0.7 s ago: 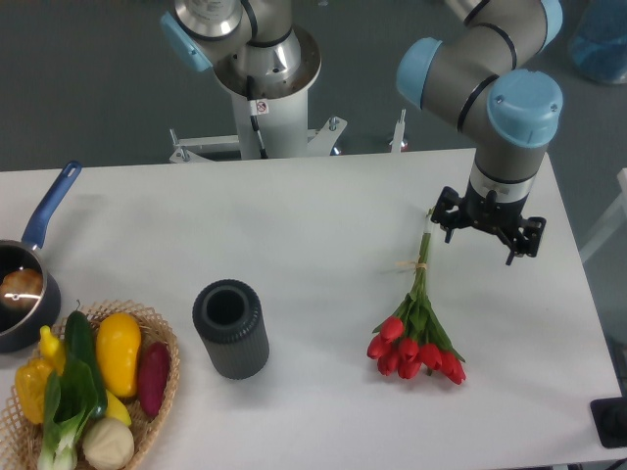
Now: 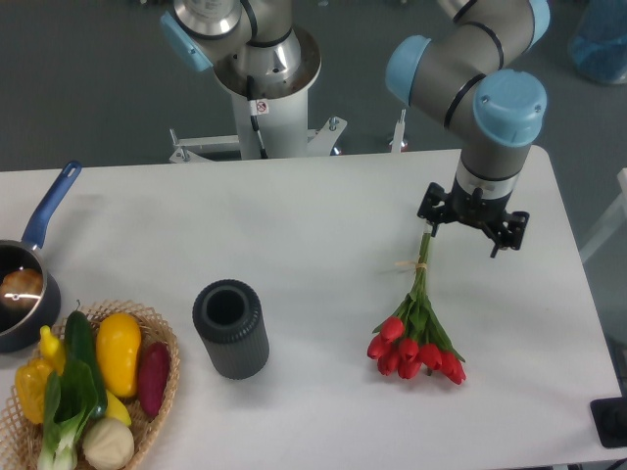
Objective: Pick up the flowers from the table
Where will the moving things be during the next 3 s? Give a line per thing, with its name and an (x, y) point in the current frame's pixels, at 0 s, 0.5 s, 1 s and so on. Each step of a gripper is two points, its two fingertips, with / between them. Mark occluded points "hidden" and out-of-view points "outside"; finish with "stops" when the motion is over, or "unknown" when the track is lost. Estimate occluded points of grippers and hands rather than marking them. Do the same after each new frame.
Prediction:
bouquet of red tulips: (417, 325) (417, 325) (417, 325) (423, 326) (435, 329) (448, 331) (455, 333)
black robot gripper: (434, 235)/(493, 257) (414, 258)/(471, 275) (394, 280)/(449, 293) (391, 294)/(440, 303) (409, 297)/(447, 304) (428, 300)/(454, 304) (438, 302)/(458, 305)

